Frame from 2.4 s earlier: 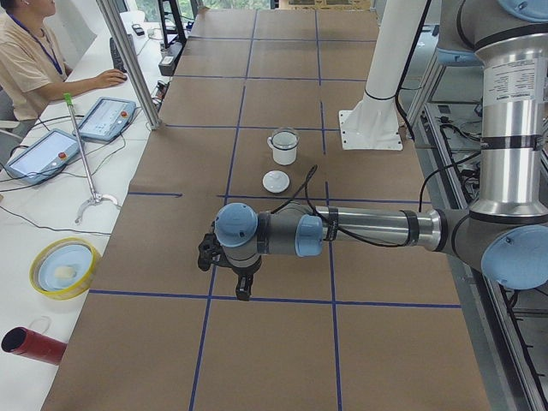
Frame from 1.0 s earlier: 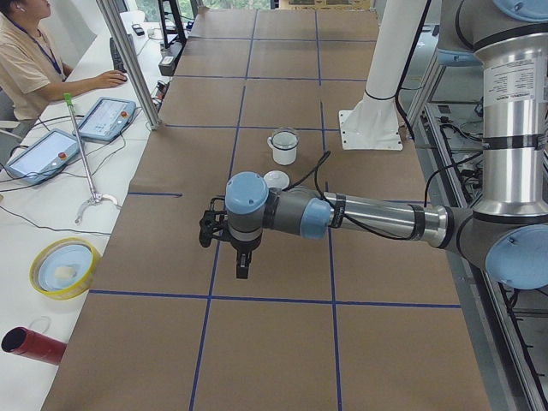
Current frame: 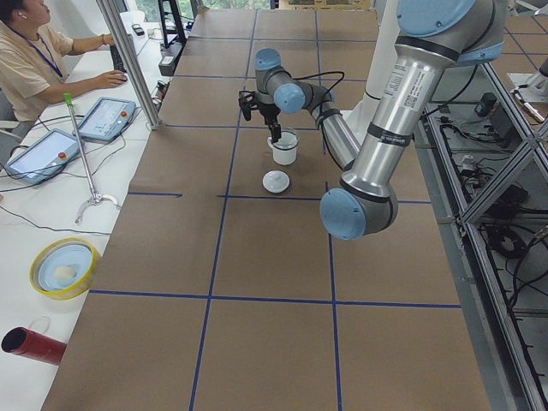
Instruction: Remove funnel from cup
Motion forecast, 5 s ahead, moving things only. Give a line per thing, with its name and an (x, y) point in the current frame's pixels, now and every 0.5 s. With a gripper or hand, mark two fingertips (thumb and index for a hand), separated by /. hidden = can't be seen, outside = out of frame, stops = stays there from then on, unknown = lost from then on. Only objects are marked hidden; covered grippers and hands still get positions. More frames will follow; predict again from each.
clear glass funnel: (284, 140) (284, 140) (284, 140) (286, 140) (287, 140) (284, 131) (269, 127) (238, 131) (207, 135) (197, 143) (194, 151)
human hand on the right: (113, 45)/(117, 41) (113, 46)/(118, 42) (114, 47)/(118, 44) (114, 47)/(118, 44) (114, 46)/(118, 44) (113, 47)/(118, 44) (113, 50)/(118, 46) (113, 55)/(119, 51) (112, 60)/(120, 56) stops
robot's left gripper: (275, 143)/(268, 126) (286, 128)/(280, 115) (286, 132)/(281, 120) (288, 135)/(285, 127) (287, 131)/(287, 131) (285, 125)/(284, 124) (272, 113)/(272, 113) (237, 109)/(237, 108) (200, 121)/(200, 120) (182, 135)/(181, 134) (185, 141)/(184, 140)

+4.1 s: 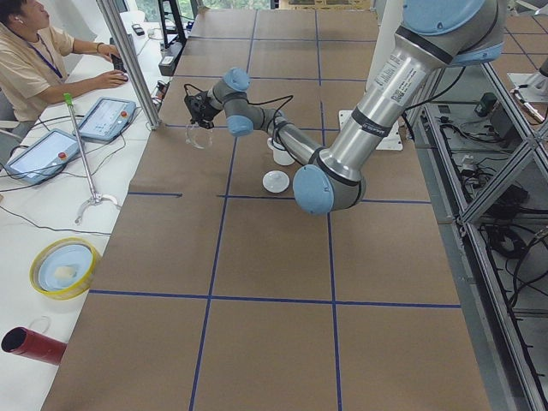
clear glass funnel: (200, 136) (197, 145) (194, 154) (203, 157) (211, 160) stops
robot's left gripper: (193, 124)/(193, 123) (180, 137)/(179, 137) (189, 142)/(188, 141) (202, 141)/(202, 140) (207, 149)/(206, 148) (210, 151)/(206, 143) (233, 158)/(224, 139) (255, 173)/(245, 155) (268, 181)/(258, 166) (281, 180)/(273, 167) (283, 180)/(276, 170)

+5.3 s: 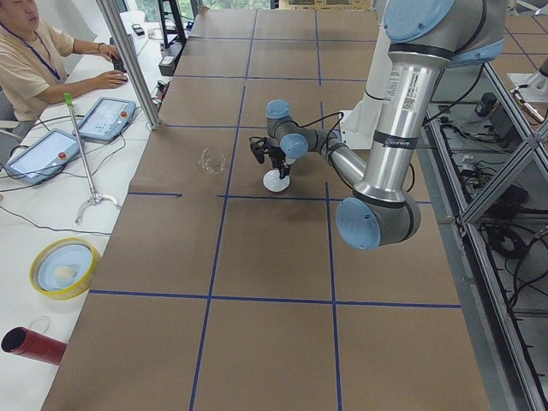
round white lid: (277, 180) (276, 179) (275, 179) (275, 173) (278, 159) (281, 145) (283, 137) stops
human hand on the right: (112, 61)/(119, 58) (96, 66)/(102, 65) (80, 70)/(85, 72) (70, 75)/(74, 78) (72, 77)/(76, 80) (73, 80)/(78, 83) stops
robot's left gripper: (283, 179)/(276, 169) (282, 180)/(276, 170) (279, 178)/(276, 173) (277, 171)/(273, 166) (276, 149)/(272, 143) (285, 138)/(280, 133) (288, 135)/(283, 131) (290, 135)/(286, 131) (290, 136)/(286, 131) (292, 138)/(284, 129) (293, 137)/(283, 124)

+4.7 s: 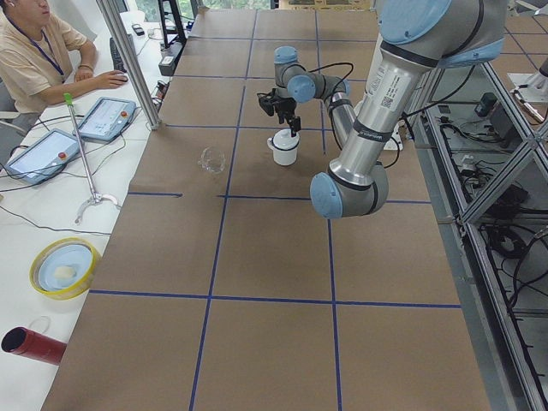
robot's left gripper: (293, 137)/(283, 126) (293, 137)/(283, 124) (299, 139)/(289, 126) (301, 141)/(292, 129) (302, 144)/(292, 132) (301, 142)/(292, 129) (298, 140)/(290, 127) (290, 137)/(282, 123) (287, 139)/(280, 124) (286, 142)/(279, 128) (280, 136)/(272, 121)

